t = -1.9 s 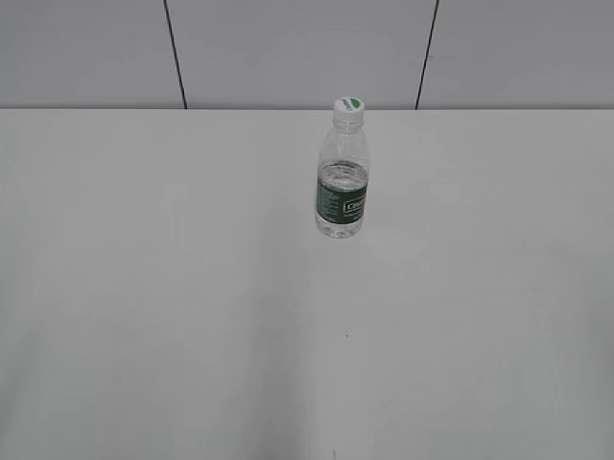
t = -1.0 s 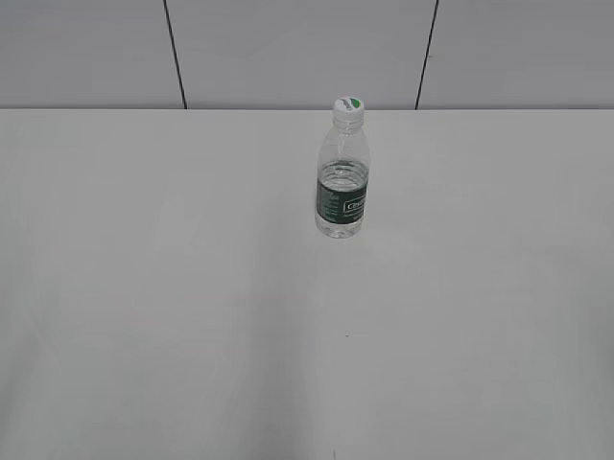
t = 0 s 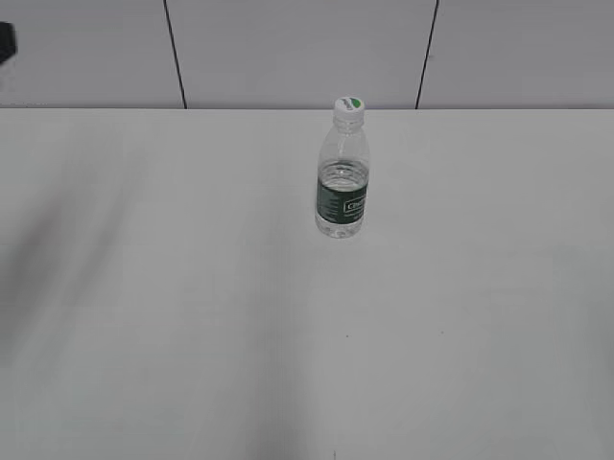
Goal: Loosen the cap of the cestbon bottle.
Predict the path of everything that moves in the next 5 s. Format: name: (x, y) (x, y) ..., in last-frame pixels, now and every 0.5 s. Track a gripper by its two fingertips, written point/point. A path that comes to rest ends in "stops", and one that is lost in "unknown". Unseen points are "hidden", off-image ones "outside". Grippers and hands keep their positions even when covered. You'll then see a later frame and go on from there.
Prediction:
robot's left gripper: outside (121, 66)/(169, 78) (220, 115)/(253, 140) (224, 168)/(241, 198) (261, 168)/(271, 192) (267, 158)/(276, 183) (274, 170)/(282, 194) (308, 177)/(318, 208) (338, 179)/(349, 210) (362, 175)/(373, 202) (368, 181)/(380, 203)

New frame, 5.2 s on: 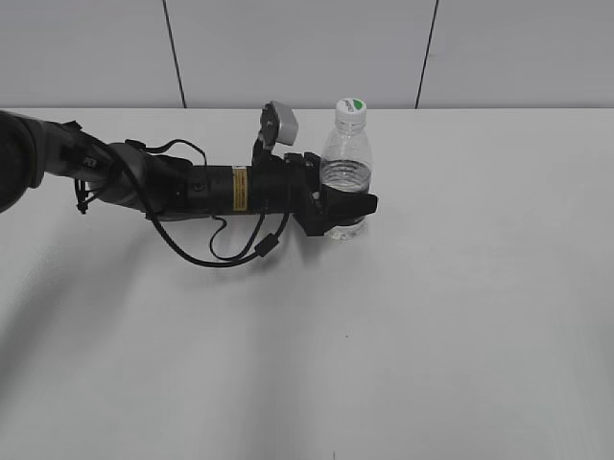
clear Cestbon bottle with green label: (346, 179) (346, 179) (345, 179) (347, 184) (350, 191) (351, 198) stops
white and green bottle cap: (351, 110) (351, 107) (349, 105) (352, 110) (354, 118) (356, 126) (357, 130) stops
robot's left gripper: (368, 182)/(378, 201) (369, 183)/(378, 201) (370, 184)/(378, 201) (371, 188)/(378, 205) (375, 202)/(380, 221) (376, 207)/(380, 226) (377, 212)/(379, 232) stops
robot's right gripper: outside outside outside outside outside outside (554, 104)/(602, 107) (416, 73)/(457, 74) (360, 100)/(399, 101) (351, 112)/(390, 113) (335, 117)/(375, 118)

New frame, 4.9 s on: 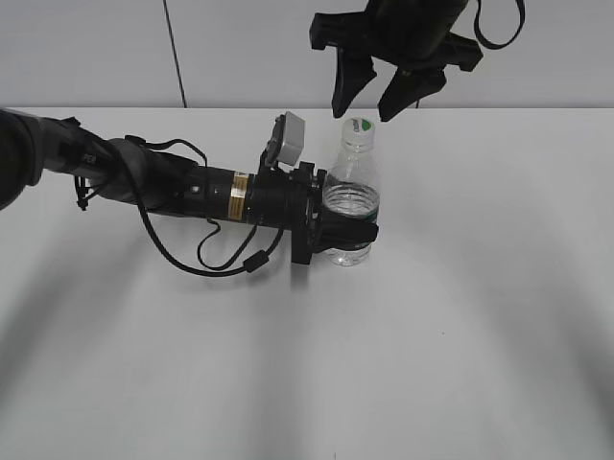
white and green bottle cap: (358, 131) (359, 132) (360, 132) (359, 133) (359, 133) (359, 133) (359, 133) (362, 133) (360, 127) (372, 87) (405, 86)
robot's left gripper: (377, 212)/(379, 233) (377, 213)/(379, 233) (377, 213)/(379, 234) (377, 215)/(378, 236) (377, 217)/(378, 238) (377, 220)/(377, 242) stops
robot's right gripper: (335, 117)/(375, 118) (334, 144)/(373, 144) (338, 144)/(370, 144) (342, 148)/(370, 144) (350, 156)/(364, 140) (358, 159)/(355, 137) (364, 158)/(351, 136) (368, 156)/(355, 134) (366, 150)/(348, 129) (371, 113)/(357, 88) (391, 100)/(404, 83)

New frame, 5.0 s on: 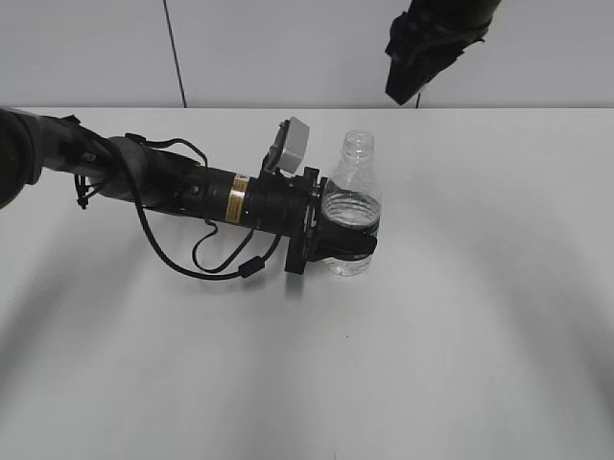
white and green bottle cap: (408, 86) (470, 141) (532, 195) (553, 234) (547, 248) (540, 252) stops
robot's left gripper: (378, 224)/(377, 245) (378, 221)/(378, 242) (378, 221)/(378, 242) (378, 221)/(378, 242) (378, 221)/(378, 242) (378, 223)/(377, 244) (377, 223)/(376, 250) (379, 198)/(378, 230) (384, 133)/(384, 164) (355, 32)/(362, 56) outside
robot's right gripper: (398, 98)/(413, 82) (527, 130)/(551, 127) (543, 216)/(568, 214) (536, 239)/(559, 236) (532, 255)/(555, 252) (526, 256)/(560, 252) (528, 224)/(564, 221) (532, 209)/(569, 205) (537, 189)/(576, 186) (564, 132)/(606, 130) (592, 139)/outside

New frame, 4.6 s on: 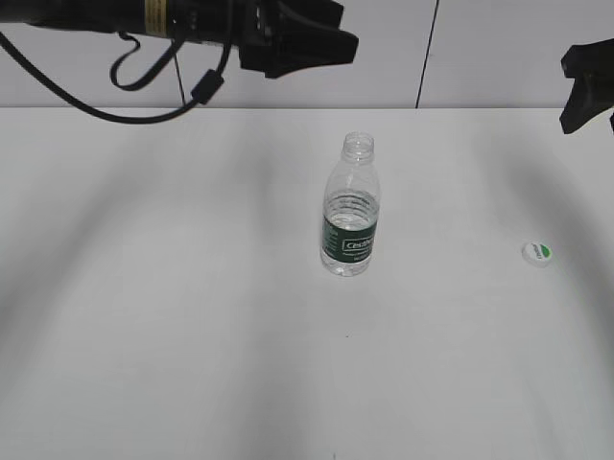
robot's left gripper: (343, 18)/(351, 41) outside outside outside outside outside outside outside outside (78, 30)/(129, 32) outside
robot's right gripper: (567, 130)/(609, 128) (595, 132)/outside outside outside stops

